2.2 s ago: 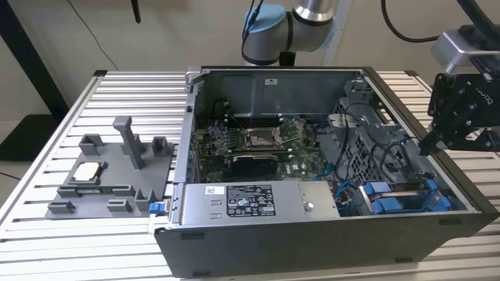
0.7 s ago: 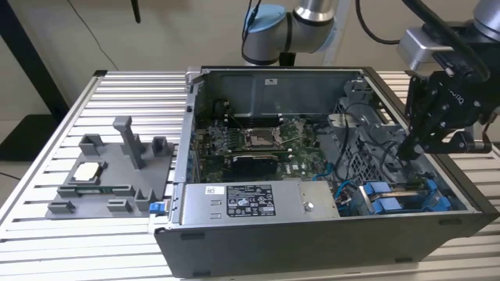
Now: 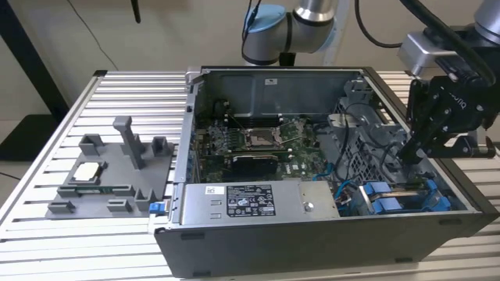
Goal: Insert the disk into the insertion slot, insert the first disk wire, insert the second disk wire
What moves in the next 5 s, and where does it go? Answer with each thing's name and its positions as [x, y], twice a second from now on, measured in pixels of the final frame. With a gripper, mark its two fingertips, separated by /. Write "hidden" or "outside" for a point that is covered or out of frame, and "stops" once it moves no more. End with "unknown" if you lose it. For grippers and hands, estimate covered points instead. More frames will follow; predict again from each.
gripper: [408, 157]/[410, 160] [408, 161]/[411, 165] [407, 164]/[409, 168] [407, 165]/[409, 169] [406, 169]/[408, 172] [406, 171]/[408, 175] [406, 173]/[408, 177] stops

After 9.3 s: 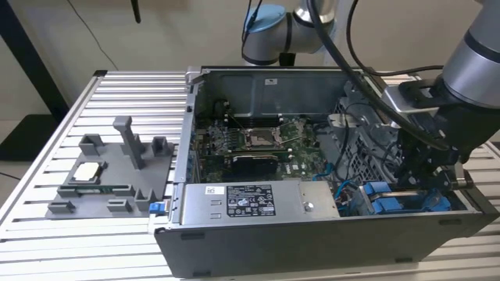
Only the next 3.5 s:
gripper: [402, 176]/[406, 184] [403, 173]/[408, 181] [406, 171]/[410, 179] [409, 170]/[413, 178] [410, 169]/[414, 176] [415, 168]/[415, 168] [419, 162]/[420, 162] [424, 156]/[424, 157]

